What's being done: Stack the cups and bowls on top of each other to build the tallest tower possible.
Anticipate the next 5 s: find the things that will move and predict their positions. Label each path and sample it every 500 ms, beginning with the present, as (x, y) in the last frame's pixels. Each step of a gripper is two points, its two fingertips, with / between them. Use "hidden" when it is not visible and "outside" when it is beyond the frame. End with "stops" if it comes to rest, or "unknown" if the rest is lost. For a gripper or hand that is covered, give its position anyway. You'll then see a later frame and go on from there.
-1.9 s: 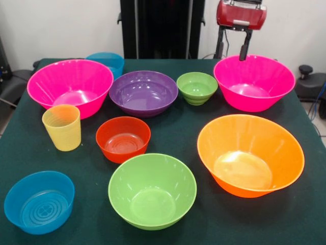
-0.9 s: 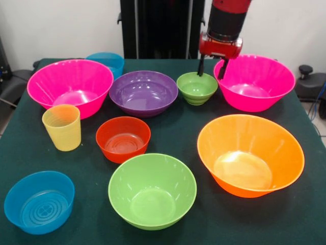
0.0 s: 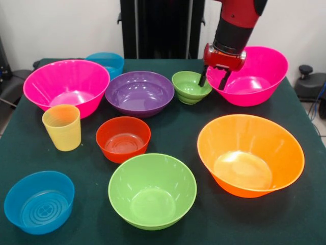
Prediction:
large pink bowl: (248, 76) (247, 76) (247, 77) (247, 77) (247, 78) (247, 80) (246, 81) (243, 82) (240, 83) stops
gripper: (219, 92)/(205, 89) (218, 92)/(204, 89) (218, 92)/(204, 89) (218, 92)/(204, 89) (217, 94)/(204, 91) (217, 96)/(203, 93) (216, 96)/(203, 93) (213, 98)/(200, 95) (211, 100)/(196, 97) stops

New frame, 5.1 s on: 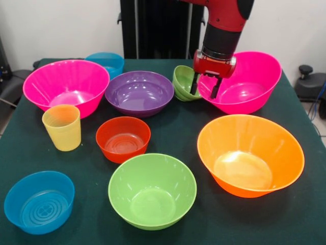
large pink bowl: (240, 83) (238, 83) (238, 83) (238, 83) (238, 83) (239, 83) (244, 90) stops
gripper: (211, 100)/(196, 97) (210, 101)/(195, 98) (209, 100)/(196, 98) (209, 100)/(196, 98) (210, 100)/(196, 98) (210, 99)/(196, 98) (207, 94)/(204, 94) (207, 94)/(204, 93) (207, 94)/(204, 93) (208, 93)/(204, 92) (214, 94)/(198, 92)

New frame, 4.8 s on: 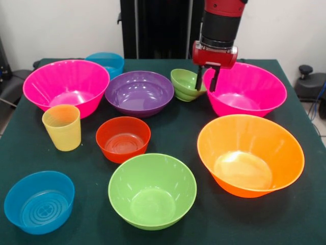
large pink bowl: (244, 90) (243, 92) (243, 92) (240, 91) (238, 91) (240, 92) (241, 93) (243, 85) (250, 75) (257, 71) (259, 60)
gripper: (209, 93)/(203, 92) (213, 94)/(198, 92) (213, 94)/(198, 92) (209, 103)/(194, 101) (209, 108)/(194, 105) (209, 107)/(199, 106) (209, 107)/(199, 106) (211, 88)/(207, 88) (221, 65)/(221, 65) (226, 66)/(226, 66) (227, 55)/(227, 55)

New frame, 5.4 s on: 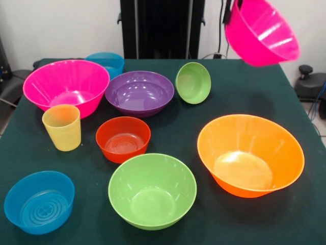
large pink bowl: (261, 32) (270, 0) (257, 0) (230, 16) (205, 56) (194, 102) (191, 110) (194, 101) (192, 75) (199, 62) (229, 71)
large orange bowl: (251, 156) (251, 156) (251, 156) (251, 156) (254, 157) (265, 163) (277, 170) stops
gripper: (230, 26)/(230, 26) outside outside outside (161, 48)/(161, 48) (151, 103)/(151, 103) (151, 109)/(151, 109) (154, 105)/(154, 105) (152, 61)/(152, 61) (146, 47)/(146, 47) (187, 60)/(187, 60)

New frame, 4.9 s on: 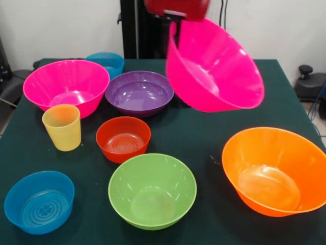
large pink bowl: (213, 66) (265, 82) (282, 95) (220, 91) (140, 72) (78, 56) (98, 55) (112, 51) (117, 44) (103, 41) (86, 46)
gripper: (169, 54)/(169, 54) (228, 74)/(228, 74) (242, 88)/(242, 88) (195, 80)/(195, 80) (88, 53)/(88, 53) (45, 44)/(45, 44) (70, 49)/(70, 49) (82, 45)/(82, 45) (88, 39)/(88, 39) (74, 37)/(74, 37) (58, 44)/(58, 44)

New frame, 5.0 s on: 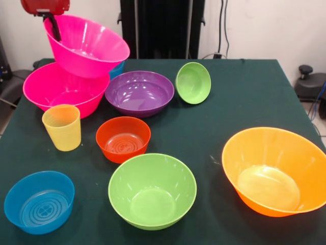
large pink bowl: (86, 46) (85, 54) (87, 56) (93, 57) (94, 56) (99, 57) (105, 59) (97, 50) (68, 50) (62, 76) (64, 85)
small green bowl: (193, 83) (193, 83) (193, 83) (194, 83) (196, 81) (198, 79) (199, 75) (198, 71) (197, 68) stops
gripper: (58, 44)/(58, 44) (60, 50)/(60, 50) (63, 52)/(63, 52) (67, 53)/(67, 53) (67, 53)/(67, 53) (71, 56)/(71, 56) (78, 60)/(78, 60) (68, 52)/(68, 52) (38, 49)/(38, 49) (33, 49)/(24, 50) (33, 47)/(16, 49)

